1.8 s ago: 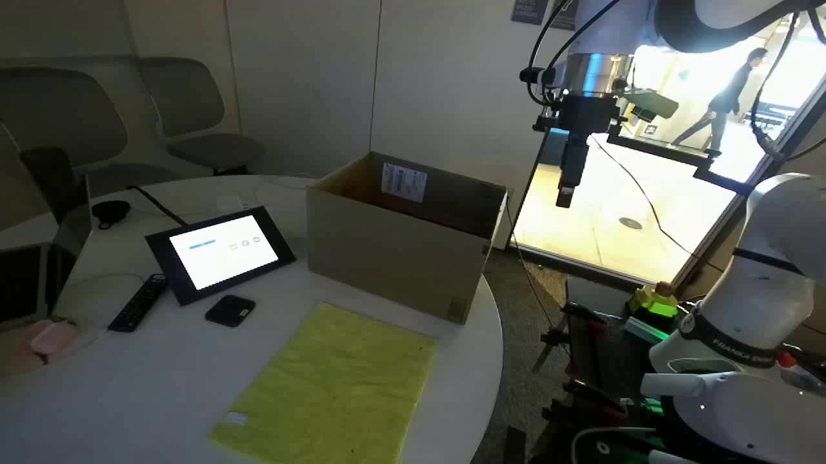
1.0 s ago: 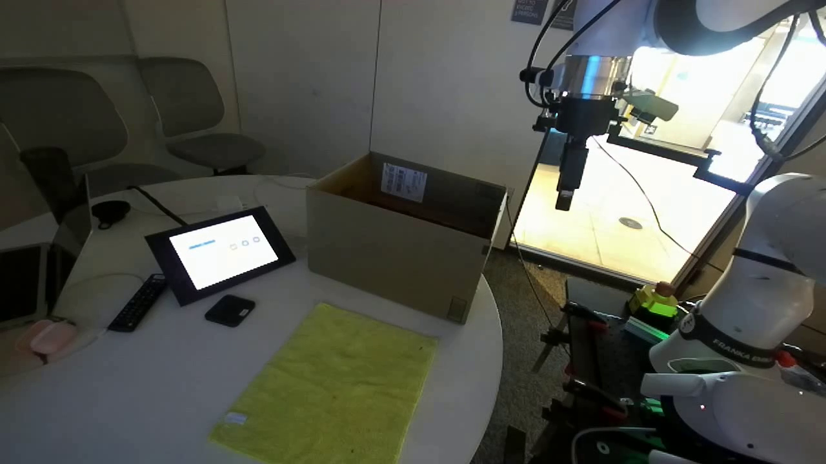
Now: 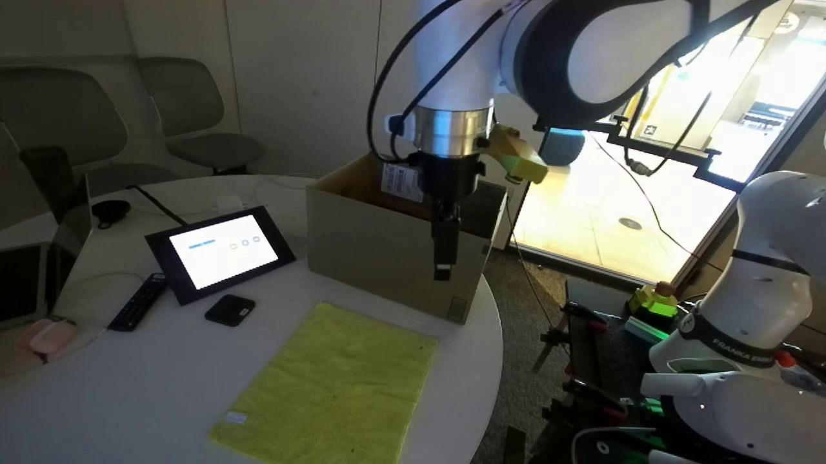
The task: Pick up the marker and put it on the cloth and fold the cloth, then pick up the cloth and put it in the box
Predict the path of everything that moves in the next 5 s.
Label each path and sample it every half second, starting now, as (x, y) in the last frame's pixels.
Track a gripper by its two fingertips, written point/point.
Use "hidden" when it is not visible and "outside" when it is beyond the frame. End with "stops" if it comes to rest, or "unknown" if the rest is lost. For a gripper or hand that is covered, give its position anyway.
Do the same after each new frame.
gripper: (439, 240)/(442, 275) (369, 285)/(370, 328) (326, 353)/(331, 402) (291, 418)/outside outside outside outside outside outside outside outside

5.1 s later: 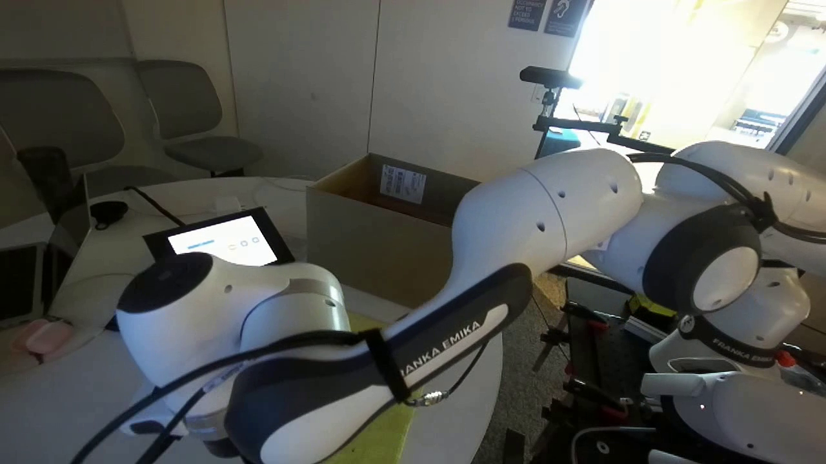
green-capped white marker: hidden hidden hidden (342, 372) (361, 375) (361, 376) (359, 372) (355, 371) (356, 379) stops
gripper: outside (276, 408)/(278, 417) (315, 375)/(314, 383) (352, 364)/(351, 371) (371, 374)/(368, 380) (365, 376)/(360, 381) (366, 372)/(360, 376) (360, 366)/(354, 371) (366, 374)/(353, 388) (375, 360)/(345, 391) (401, 347)/(370, 370)

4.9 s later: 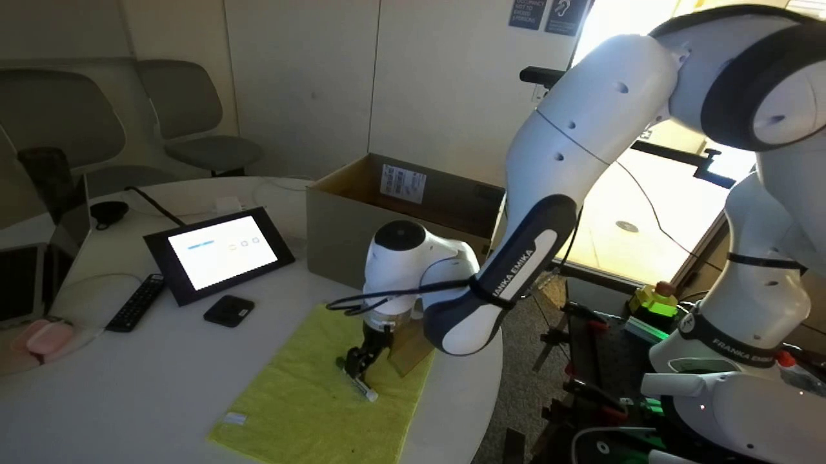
green-capped white marker: (356, 379) (356, 379) (356, 379) (357, 377) (359, 376) (362, 375) (366, 374) stops
gripper: (391, 351)/(360, 377) (422, 342)/(389, 357) (433, 346)/(399, 358) (437, 345)/(403, 355) (438, 346)/(403, 355) (434, 353)/(408, 360) (422, 358)/(416, 359) (414, 360)/(407, 362) (403, 360)/(396, 364) (386, 369)/(380, 373) (374, 395)/(369, 401)

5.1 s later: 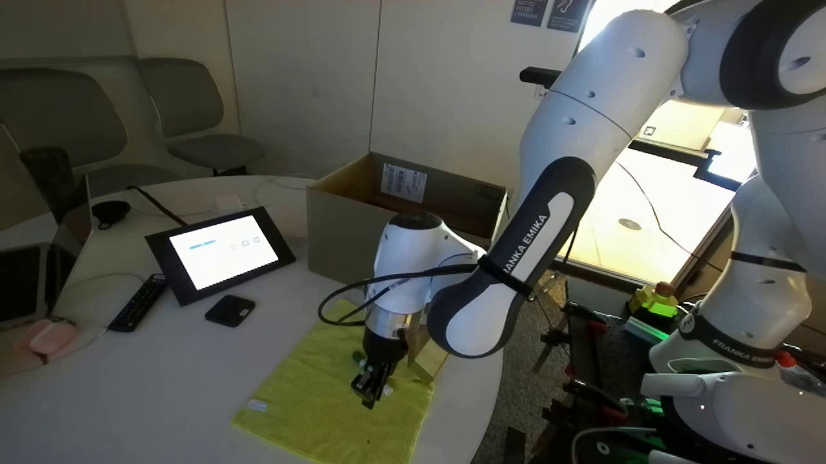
gripper: (373, 397)/(368, 404) (391, 431)/(384, 460) (402, 448)/outside (397, 447)/outside (391, 439)/outside (388, 447)/outside (386, 456)/outside (384, 444)/(382, 453) (380, 392)/(377, 400) (386, 352)/(382, 359) (396, 342)/(392, 348)

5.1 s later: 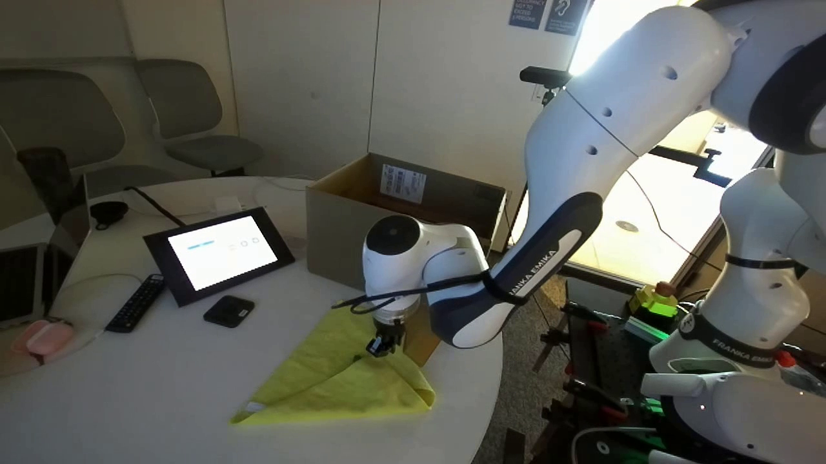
yellow cloth: (339, 374) (339, 374) (339, 374) (339, 374) (339, 374) (339, 374) (341, 374) (345, 375) (349, 375) (358, 372) (367, 369)
gripper: (395, 343)/(391, 348) (365, 351)/(351, 368) (328, 370)/(293, 411) (309, 392)/(272, 436) (303, 390)/(268, 433) (307, 385)/(274, 424) (303, 393)/(279, 420) (298, 400)/(293, 406) (307, 398)/(301, 406) (318, 381)/(314, 387) (332, 359)/(328, 365)

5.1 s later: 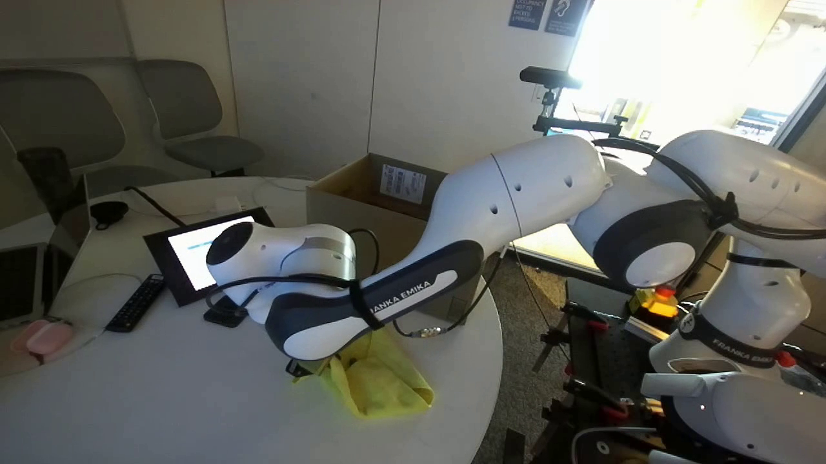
yellow cloth: (368, 369) (380, 365) (392, 365) (404, 366) stops
gripper: (335, 357)/(331, 362) (372, 344)/(368, 350) (415, 341)/(412, 347) (455, 348)/(445, 363) (462, 335)/(438, 368) (442, 328)/(412, 353) (424, 349)/(391, 370) (421, 360)/(391, 383) (417, 366)/(393, 387) (405, 377)/(398, 383) (399, 374)/(397, 376)

